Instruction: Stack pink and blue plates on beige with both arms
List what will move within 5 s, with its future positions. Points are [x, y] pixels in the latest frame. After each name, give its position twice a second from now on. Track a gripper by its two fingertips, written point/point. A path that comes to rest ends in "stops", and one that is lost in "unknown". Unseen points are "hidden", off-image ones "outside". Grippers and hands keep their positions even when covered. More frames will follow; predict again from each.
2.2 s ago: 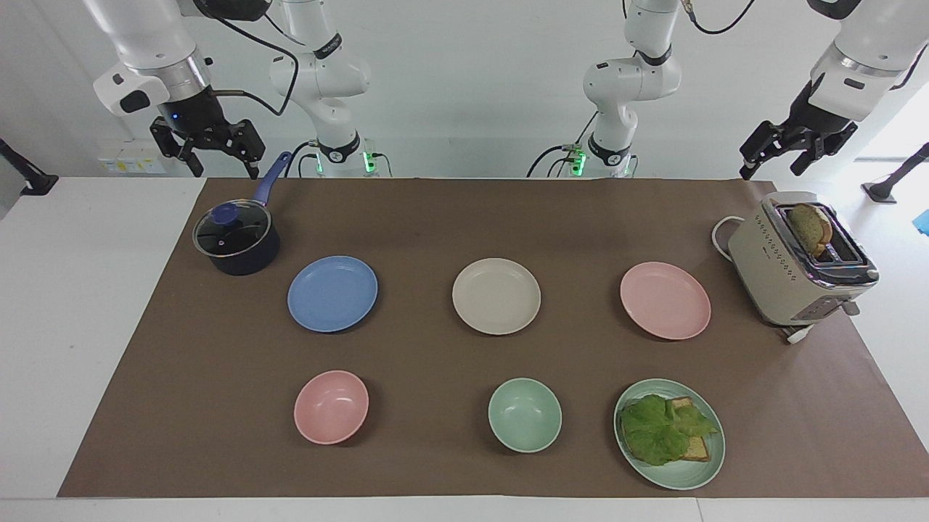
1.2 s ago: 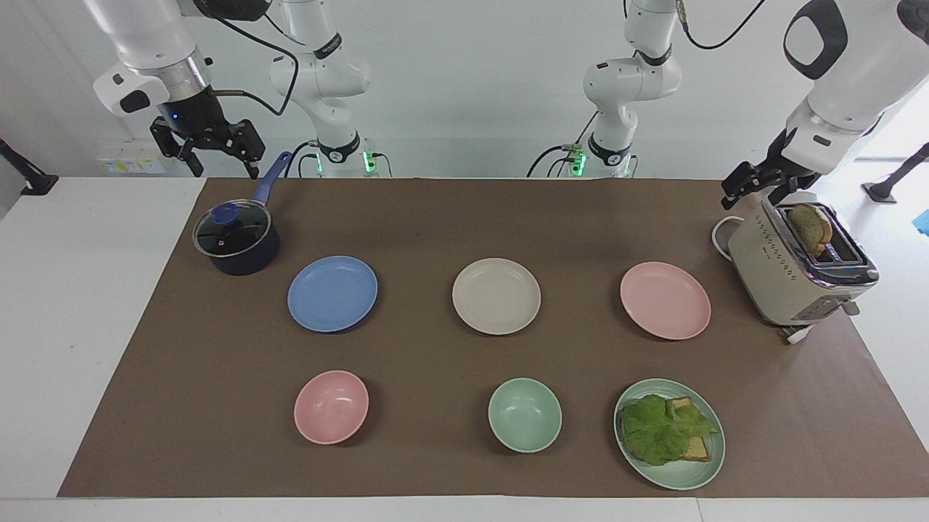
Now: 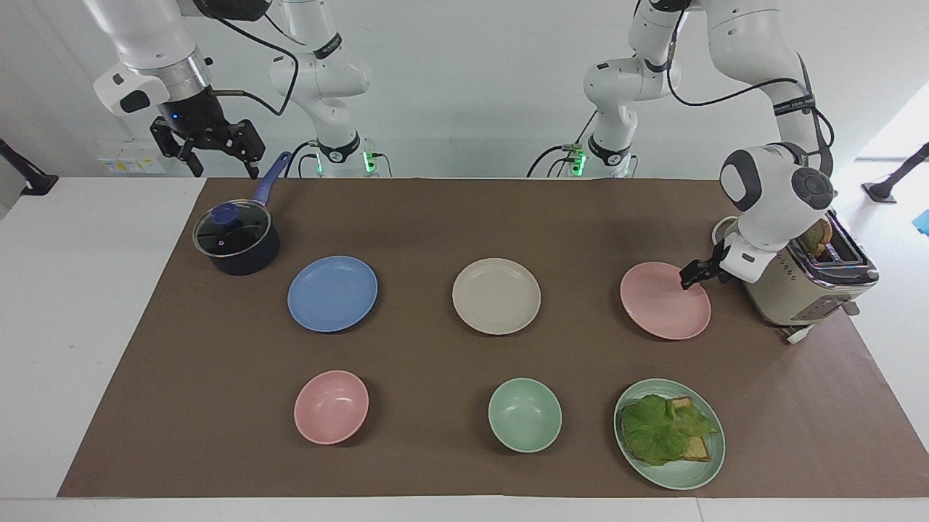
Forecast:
pink plate: [665, 300] [665, 300] [664, 299] [659, 289] [653, 284] [587, 284] [528, 284] [503, 285] [499, 287] [498, 294] [498, 294]
robot's left gripper: [687, 286]/[722, 279] [682, 287]/[715, 280] [695, 285]/[699, 284] [701, 276]/[703, 276] [693, 271]/[694, 270] [624, 272]/[626, 272] [561, 272]/[562, 271] [539, 273]/[541, 273] [539, 275]/[541, 275] [529, 276]/[553, 272] [563, 287]/[600, 282]
robot's right gripper: [201, 172]/[252, 174] [201, 172]/[252, 174] [201, 172]/[252, 174] [201, 172]/[252, 174] [201, 172]/[252, 174] [200, 172]/[252, 174] [200, 173]/[251, 175] [208, 189]/[258, 192] [222, 215]/[269, 217] [231, 237]/[277, 239] [246, 266]/[290, 266]

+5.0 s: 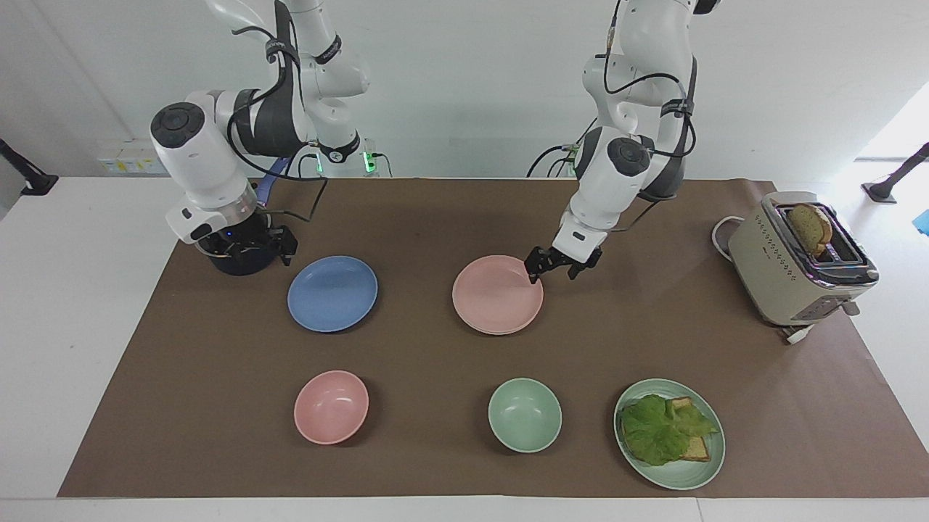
blue plate: [332, 293] [332, 293] [332, 293] [332, 293] [332, 293] [329, 290] [328, 279] [334, 273] [389, 268] [483, 275] [500, 282]
robot's left gripper: [567, 287]/[604, 281] [666, 270]/[707, 267] [703, 249]/[749, 245] [731, 218]/[779, 213] stops
robot's right gripper: [246, 266]/[290, 266] [256, 282]/[298, 280] [270, 291]/[309, 288] [271, 296]/[307, 292] [287, 297]/[294, 296] [287, 294]/[290, 293] [280, 275]/[282, 274] [300, 264]/[303, 264] [379, 266]/[382, 266] [441, 268]/[443, 268] [456, 275]/[458, 275]

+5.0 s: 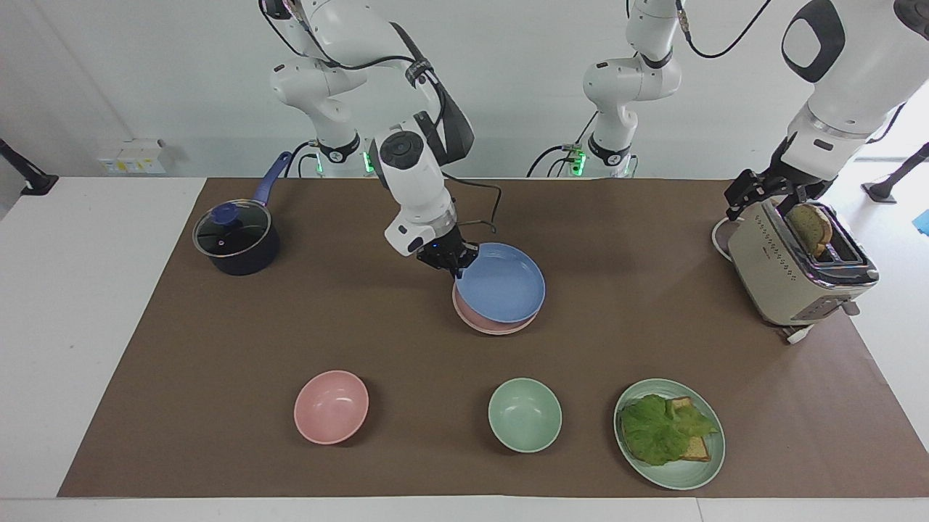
robot's right gripper: [456, 276]/[458, 276] [455, 281]/[457, 281] [443, 286]/[461, 286] [393, 301]/[434, 301] [325, 288]/[370, 291] [275, 241]/[324, 246] [229, 198]/[279, 204] [212, 164]/[261, 170] [198, 163]/[248, 168] stops

